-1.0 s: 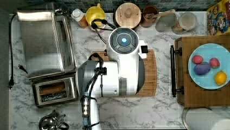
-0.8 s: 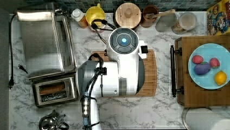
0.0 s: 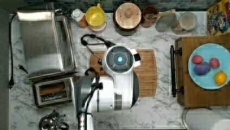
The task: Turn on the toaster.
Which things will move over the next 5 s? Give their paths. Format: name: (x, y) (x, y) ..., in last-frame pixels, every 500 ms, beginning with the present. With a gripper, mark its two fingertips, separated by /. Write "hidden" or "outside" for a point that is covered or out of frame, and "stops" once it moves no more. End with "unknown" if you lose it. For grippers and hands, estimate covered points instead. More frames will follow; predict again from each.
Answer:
gripper: (113, 69)/(110, 68) (100, 76)/(97, 76) (90, 82)/(86, 82) (88, 93)/(84, 93) (85, 94)/(82, 95) (85, 93)/(81, 93) (86, 88)/(83, 88) (85, 88)/(82, 88) (87, 86)/(84, 86) stops

